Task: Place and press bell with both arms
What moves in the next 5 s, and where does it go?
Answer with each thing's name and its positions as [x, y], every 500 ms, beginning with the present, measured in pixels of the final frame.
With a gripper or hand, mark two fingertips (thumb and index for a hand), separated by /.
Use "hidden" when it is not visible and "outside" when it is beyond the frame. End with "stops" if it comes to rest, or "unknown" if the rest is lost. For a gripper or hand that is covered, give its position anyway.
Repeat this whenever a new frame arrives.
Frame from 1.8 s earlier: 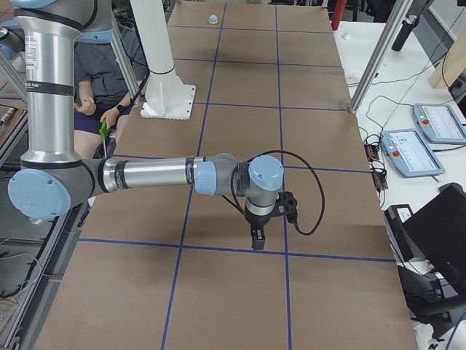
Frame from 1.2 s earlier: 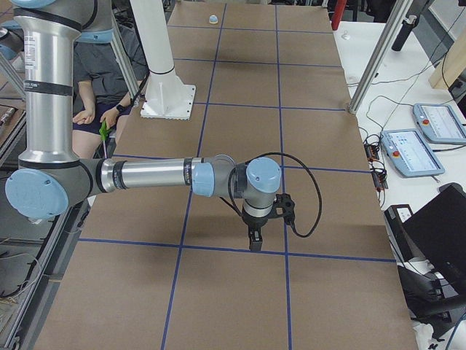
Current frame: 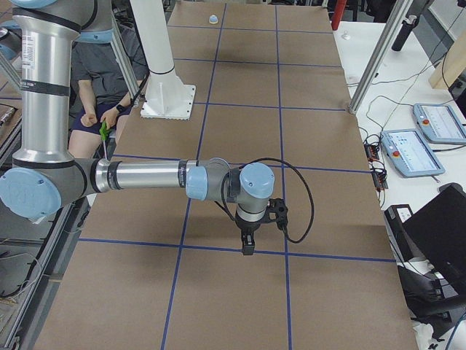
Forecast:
hand on the left: [95, 121]/[90, 125] [93, 125]/[88, 128] [92, 128]/[86, 131] [94, 131]/[88, 133] [97, 132]/[92, 135] [100, 133]/[97, 137] [100, 131]/[96, 135] stops
robot's left gripper: outside/[263, 2] [261, 4]/[256, 9] [248, 9]/[244, 14] [235, 10]/[231, 15] [223, 9]/[219, 14] [221, 9]/[217, 14] [221, 13]/[218, 19] [218, 17]/[215, 23] [216, 17]/[213, 23] stops
robot's right gripper: [243, 225]/[246, 250] [239, 227]/[240, 253] [235, 229]/[236, 255] [234, 229]/[236, 255] [230, 231]/[230, 257] [231, 229]/[231, 255] stops

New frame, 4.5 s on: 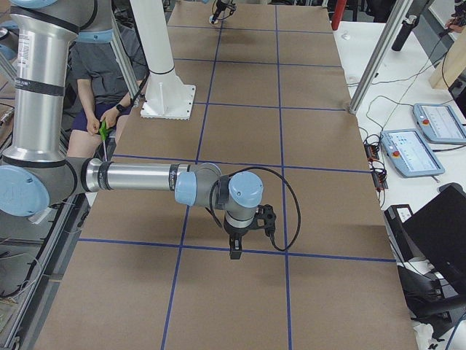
small blue bell with cream base: [213, 20] [213, 20] [213, 20] [213, 20] [217, 22] [221, 23] [226, 25] [241, 32] [253, 45] [264, 60] [267, 77]
robot's left gripper: [215, 18]/[211, 24] [214, 18]/[210, 24] [214, 18]/[210, 24] [214, 20]/[211, 24] [215, 20]/[211, 24] [217, 22]/[213, 25] [226, 26]/[222, 29] [242, 34]/[238, 37] [260, 39]/[257, 43] [271, 54]/[268, 59] [267, 78]/[266, 85]
robot's right gripper: [232, 228]/[233, 253] [232, 228]/[233, 253] [232, 227]/[234, 252] [232, 226]/[234, 251] [233, 225]/[234, 251] [233, 225]/[235, 251] [235, 225]/[237, 250] [243, 222]/[248, 247] stops

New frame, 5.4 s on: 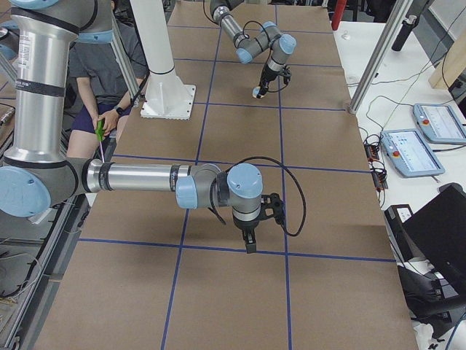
small blue bell with cream base: [258, 93] [256, 98] [254, 103] [254, 103] [254, 104] [254, 104] [254, 104] hidden hidden hidden hidden
robot's left gripper: [258, 90]/[258, 97] [255, 99]/[254, 107] [254, 100]/[253, 108] [255, 99]/[254, 109] [267, 90]/[267, 100] [275, 75]/[272, 84] [275, 48]/[270, 54] [276, 15]/[270, 21] outside/[264, 2] outside outside
robot's right gripper: [245, 223]/[250, 248] [246, 222]/[250, 247] [246, 222]/[251, 247] [247, 221]/[252, 246] [252, 217]/[258, 242] [263, 207]/[271, 231] [266, 194]/[275, 217] [266, 171]/[271, 193] [268, 145]/[271, 166] [270, 121]/[270, 138] [267, 101]/[264, 114]

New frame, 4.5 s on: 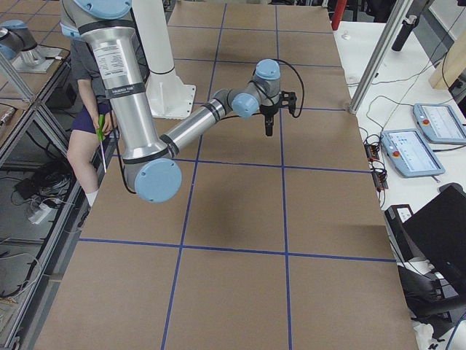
robot's right gripper: [270, 119]/[269, 135] [267, 100]/[264, 113] [264, 96]/[262, 102] [254, 100]/[254, 100] [252, 101]/[252, 101] [253, 100]/[253, 100] [253, 99]/[253, 99] [253, 101]/[253, 101] [253, 101]/[253, 101] [260, 96]/[260, 96] [277, 99]/[275, 106]

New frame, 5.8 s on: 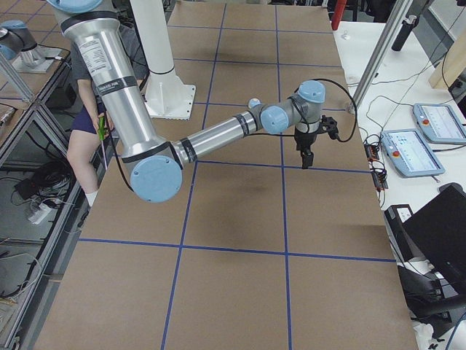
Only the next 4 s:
robot's right gripper: [299, 150]/[304, 167] [285, 205]/[293, 228] [253, 243]/[257, 270] [247, 248]/[250, 276] stops

